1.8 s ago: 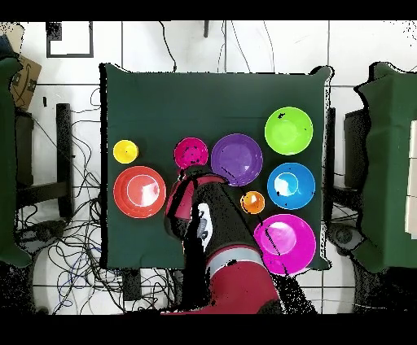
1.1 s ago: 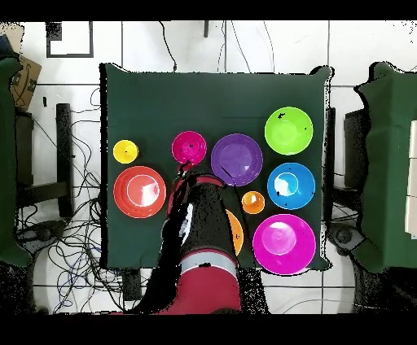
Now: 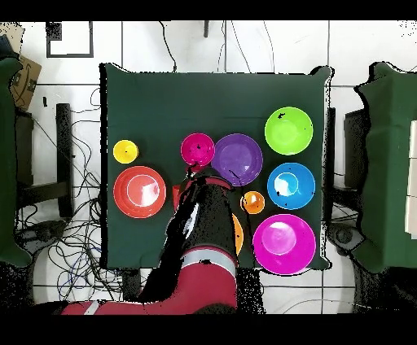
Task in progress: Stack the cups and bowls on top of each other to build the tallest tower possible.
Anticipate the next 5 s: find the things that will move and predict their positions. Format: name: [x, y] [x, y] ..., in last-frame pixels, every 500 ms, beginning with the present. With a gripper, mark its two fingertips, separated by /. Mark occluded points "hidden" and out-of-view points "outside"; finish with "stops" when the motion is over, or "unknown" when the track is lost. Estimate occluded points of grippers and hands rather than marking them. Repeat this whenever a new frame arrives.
gripper: [196, 166]/[196, 166] [196, 166]/[196, 166] [195, 166]/[195, 166] [193, 169]/[194, 159] [200, 165]/[203, 154] [193, 163]/[199, 153] [194, 170]/[201, 160] [194, 180]/[203, 170] [207, 180]/[216, 170] [206, 183]/[216, 173] [200, 187]/[209, 177]

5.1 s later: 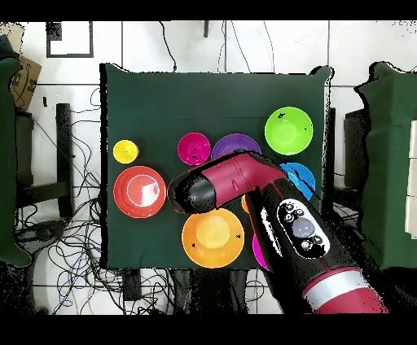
gripper: [198, 188]/[207, 178] [194, 191]/[203, 181] [192, 194]/[203, 184] [192, 193]/[202, 184] [176, 199]/[186, 190] [160, 202]/[170, 192] [152, 212]/[161, 203] [158, 215]/[167, 206] [161, 219]/[170, 211] [160, 218]/[169, 209] [162, 209]/[171, 200]

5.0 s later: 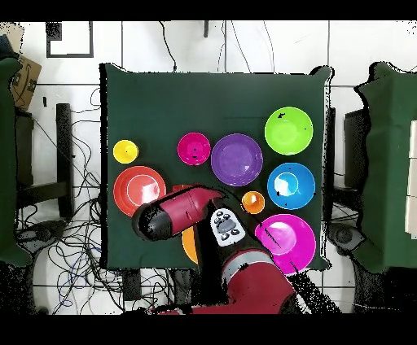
gripper: [161, 211]/[171, 203] [166, 200]/[176, 192] [167, 197]/[176, 189] [175, 193]/[184, 185] [196, 187]/[206, 180] [209, 181]/[221, 174] [216, 171]/[228, 165] [222, 168]/[234, 162] [226, 164]/[238, 158] [228, 159]/[240, 152] [225, 156]/[236, 149]

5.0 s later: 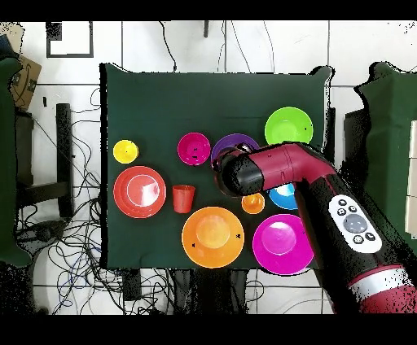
gripper: [224, 156]/[235, 149] [225, 159]/[236, 151] [229, 162]/[239, 154] [221, 169]/[228, 159] [212, 168]/[217, 156] [206, 161]/[210, 149] [205, 158]/[208, 146] [207, 149]/[211, 137] [222, 144]/[224, 132] [228, 140]/[228, 127] [227, 141]/[227, 129]

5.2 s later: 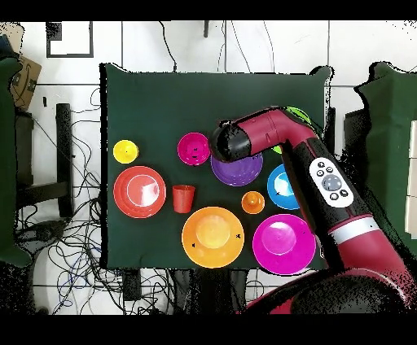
purple bowl: [237, 160] [237, 160] [237, 160] [237, 157] [238, 153] [239, 149] [240, 146] [240, 146] [242, 147] [247, 151] [255, 155]
gripper: [226, 141]/[227, 129] [227, 142]/[227, 130] [233, 143]/[232, 132] [235, 141]/[234, 129] [236, 137]/[236, 125] [239, 130]/[239, 125] [240, 129]/[241, 123] [240, 128]/[241, 122] [244, 128]/[244, 123] [254, 131]/[255, 128] [263, 135]/[263, 135]

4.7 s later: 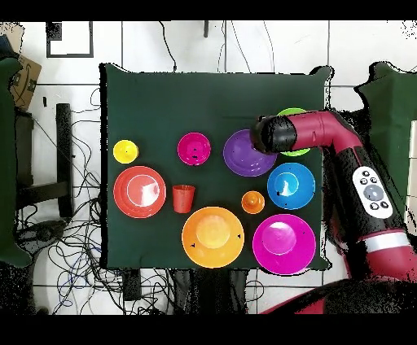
purple bowl: [250, 152] [257, 158] [257, 165] [256, 169] [253, 171] [246, 170] [235, 166] [221, 155] [215, 154] [208, 151] [197, 143]
gripper: [260, 133]/[260, 133] [265, 137]/[265, 137] [263, 143]/[263, 143] [262, 148]/[262, 148] [260, 149]/[260, 149] [253, 146]/[253, 146] [243, 143]/[243, 143] [232, 132]/[232, 132] [227, 132]/[227, 132] [223, 131]/[223, 131] [213, 122]/[213, 122]

